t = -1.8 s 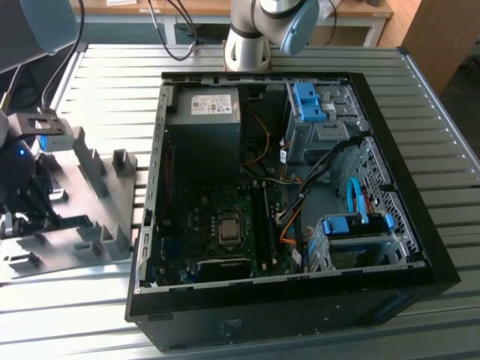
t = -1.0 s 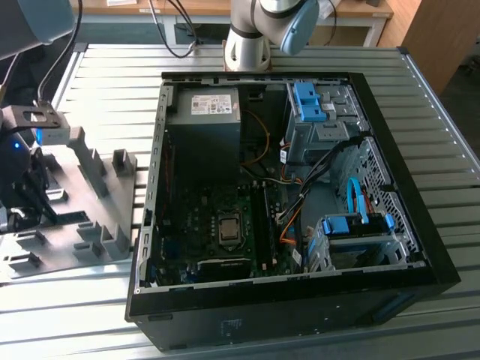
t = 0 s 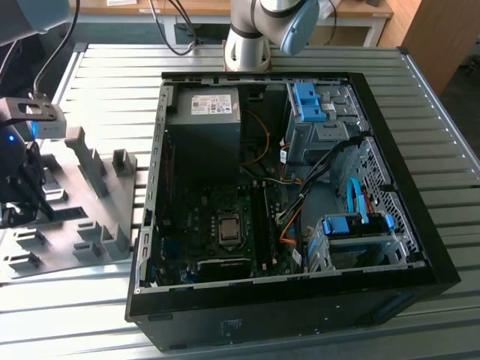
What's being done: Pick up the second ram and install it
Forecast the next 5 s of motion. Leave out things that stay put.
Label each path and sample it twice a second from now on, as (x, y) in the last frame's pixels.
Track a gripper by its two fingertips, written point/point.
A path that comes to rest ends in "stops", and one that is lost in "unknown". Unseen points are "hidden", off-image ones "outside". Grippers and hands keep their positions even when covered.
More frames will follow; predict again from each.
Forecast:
blue RAM stick: (46, 218) (44, 215) (42, 213) (40, 210) (38, 208) (36, 206) (33, 202) (31, 199) (29, 196) (26, 193) (24, 190)
black two-finger gripper: (50, 218)/(53, 214) (48, 215)/(51, 211) (46, 213)/(49, 209) (44, 210)/(46, 206) (42, 207)/(45, 204) (40, 205)/(42, 201) (37, 202)/(40, 198) (35, 198)/(37, 194) (32, 195)/(35, 192) (30, 192)/(32, 189) (28, 190)/(30, 186)

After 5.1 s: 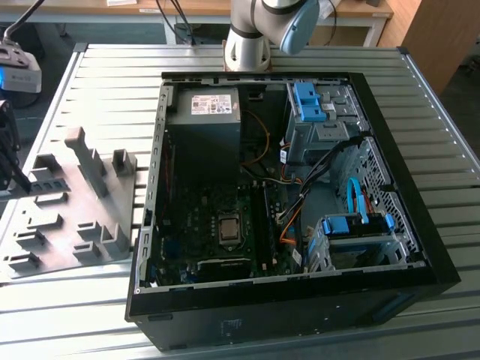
blue RAM stick: (23, 190) (21, 187) (18, 184) (15, 181) (12, 178) (10, 173) (7, 168) (4, 164) (1, 160) (0, 152) (0, 144)
black two-finger gripper: (27, 189)/(29, 185) (24, 186)/(27, 183) (22, 184)/(24, 180) (19, 180)/(22, 176) (17, 176)/(19, 173) (14, 172)/(16, 168) (11, 166)/(13, 163) outside outside outside outside

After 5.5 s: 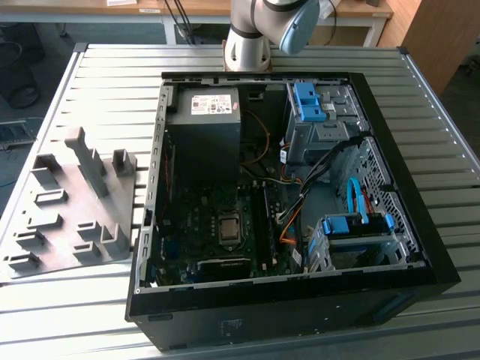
blue RAM stick: (0, 135) (0, 134) (0, 133) (0, 131) (0, 132) (5, 133) (19, 133) (31, 133) (42, 132) (53, 132) (63, 132)
black two-finger gripper: outside outside outside outside outside (10, 129)/(12, 124) (24, 129)/(26, 124) (35, 129)/(37, 124) (46, 129)/(48, 124) (57, 128)/(58, 124) (66, 128)/(68, 123)

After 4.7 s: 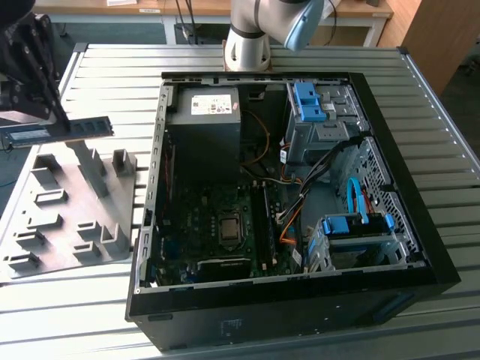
blue RAM stick: (58, 132) (67, 132) (77, 131) (89, 130) (100, 130) (110, 130) (119, 130) (128, 129) (138, 129) (147, 129) (156, 128)
black two-finger gripper: (61, 128)/(62, 124) (70, 128)/(71, 123) (79, 127)/(81, 123) (90, 127)/(92, 123) (101, 127)/(102, 122) (111, 126)/(112, 122) (120, 126)/(121, 121) (129, 126)/(130, 121) (138, 125)/(139, 121) (148, 125)/(149, 121) (157, 125)/(157, 121)

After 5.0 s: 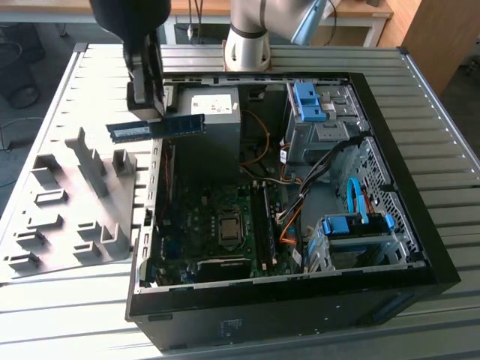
blue RAM stick: (156, 128) (166, 128) (175, 128) (184, 128) (193, 128) (203, 128) (211, 128) (215, 132) (221, 137) (228, 142) (234, 147)
black two-finger gripper: (157, 125)/(157, 121) (167, 125)/(168, 121) (177, 125)/(177, 121) (186, 125)/(186, 121) (196, 125)/(196, 121) (206, 125)/(206, 121) (215, 125)/(214, 121) (219, 130)/(218, 125) (225, 135)/(225, 131) (233, 140)/(232, 136) (238, 146)/(238, 141)

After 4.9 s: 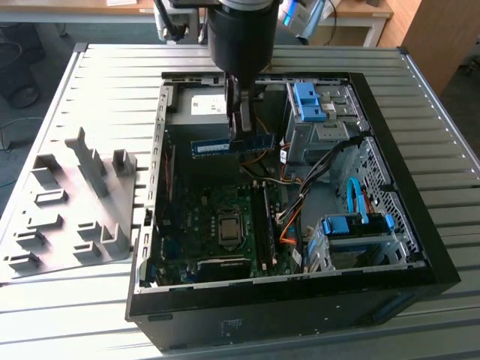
blue RAM stick: (233, 146) (235, 152) (236, 156) (238, 159) (240, 162) (241, 165) (243, 167) (245, 170) (246, 172) (247, 174) (247, 175)
black two-finger gripper: (238, 145)/(237, 140) (241, 150)/(240, 145) (243, 154)/(242, 150) (245, 157)/(244, 153) (247, 161)/(246, 156) (249, 164)/(247, 159) (250, 167)/(249, 162) (252, 169)/(250, 164) (253, 171)/(252, 166) (254, 173)/(253, 169) (255, 175)/(253, 170)

